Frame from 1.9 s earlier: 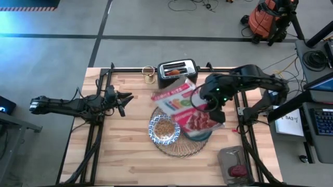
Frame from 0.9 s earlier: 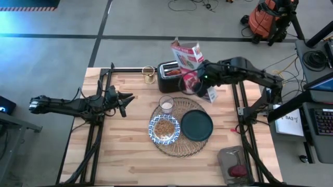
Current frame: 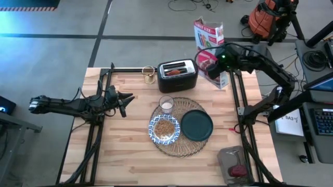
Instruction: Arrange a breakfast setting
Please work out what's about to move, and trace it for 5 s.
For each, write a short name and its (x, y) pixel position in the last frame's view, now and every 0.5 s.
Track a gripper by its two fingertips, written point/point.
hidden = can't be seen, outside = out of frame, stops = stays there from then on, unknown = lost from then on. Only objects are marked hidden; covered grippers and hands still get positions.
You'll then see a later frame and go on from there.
pink and white cereal box: (212, 56) (222, 61) (220, 64) (227, 66) (232, 66) (232, 66) (232, 67) (233, 67) (233, 69) (231, 69) (230, 70)
robot's right gripper: (217, 64)/(218, 63) (224, 67)/(225, 66) (220, 70)/(221, 70) (227, 74)/(228, 74) (229, 76)/(230, 76) (227, 79)/(230, 79) (225, 86)/(231, 86) (225, 94)/(231, 93) (227, 101)/(233, 101) (222, 114)/(228, 113) (220, 118)/(225, 116)

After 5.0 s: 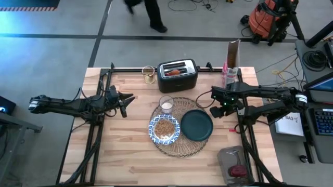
robot's left gripper: (134, 94)/(135, 97) (134, 94)/(135, 97) (134, 94)/(135, 97) (134, 94)/(135, 97) (136, 93)/(137, 95) (138, 88)/(140, 90) (148, 83)/(149, 86) (164, 76)/(165, 79) (171, 70)/(172, 73) (172, 70)/(173, 73) (173, 70)/(173, 71)
robot's right gripper: (220, 118)/(225, 116) (217, 120)/(222, 119) (196, 110)/(197, 108) (193, 119)/(194, 115) (189, 117)/(188, 112) (189, 114)/(187, 108) (196, 100)/(196, 93) (201, 102)/(202, 96) (203, 104)/(204, 98) stops

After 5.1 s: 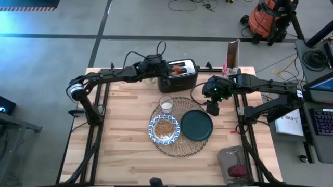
brown bagel: (173, 71) (177, 85) (181, 95) (187, 97) (188, 97) (188, 97) (189, 98) (193, 106) (197, 114) (197, 119) (196, 123)
robot's left gripper: (173, 69)/(173, 70) (172, 74)/(172, 74) (179, 93)/(178, 94) (183, 94)/(183, 94) (184, 93)/(184, 94) (184, 95)/(184, 95) (184, 96)/(182, 101) (179, 106)/(178, 112) (177, 123)/(175, 130) (174, 123)/(173, 129) (171, 128)/(169, 133)
robot's right gripper: (203, 104)/(205, 98) (202, 104)/(203, 98) (197, 105)/(197, 99) (192, 103)/(192, 96) (189, 103)/(188, 96) (189, 100)/(189, 100) (191, 101)/(191, 100) (199, 107)/(199, 107) (201, 117)/(201, 116) (199, 125)/(199, 124) (199, 126)/(199, 125)

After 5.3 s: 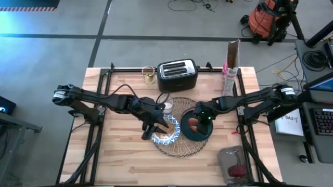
robot's left gripper: (168, 129)/(167, 133) (167, 124)/(165, 129) (166, 122)/(164, 127) (151, 116)/(150, 121) (143, 114)/(143, 118) stops
robot's right gripper: (197, 127)/(197, 127) (196, 130)/(197, 127) (205, 122)/(207, 118) (213, 135)/(217, 132) (225, 159)/(231, 157) (236, 168)/(243, 162) (238, 169)/(240, 159) (239, 177)/(238, 167) (241, 176)/(239, 168) (246, 179)/(244, 171) (241, 175)/(240, 168)

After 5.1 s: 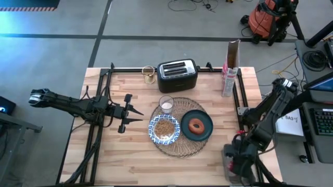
dark red apple: (235, 166) (211, 140) (198, 115) (196, 104) (197, 96) (194, 97) (187, 101) (185, 105) stops
robot's right gripper: (235, 172)/(235, 165) (206, 144)/(207, 136) (195, 111)/(200, 108) (193, 111)/(195, 104) (197, 97)/(192, 96) (196, 99)/(190, 99) (189, 103)/(183, 102) (187, 107)/(181, 106) stops

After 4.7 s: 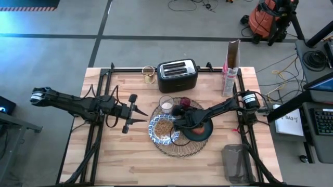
dark red apple: (185, 104) (184, 106) (184, 106) (185, 105) (185, 104) (182, 102) (173, 100) stops
robot's left gripper: (148, 116)/(147, 120) (148, 117)/(147, 121) (148, 117)/(147, 121) (148, 117)/(147, 121) (148, 117)/(147, 121) (148, 117)/(147, 121) (148, 117)/(147, 121) (148, 116)/(147, 120) (148, 99)/(149, 103) (142, 79)/(145, 81) (142, 79)/(145, 80)
robot's right gripper: (187, 106)/(181, 105) (185, 109)/(179, 108) (185, 110)/(179, 107) (186, 108)/(180, 106) (185, 107)/(180, 104) (185, 106)/(181, 102) (186, 107)/(180, 102) (186, 106)/(181, 100) (188, 102)/(187, 93) (195, 95)/(200, 84) (201, 100)/(207, 90)

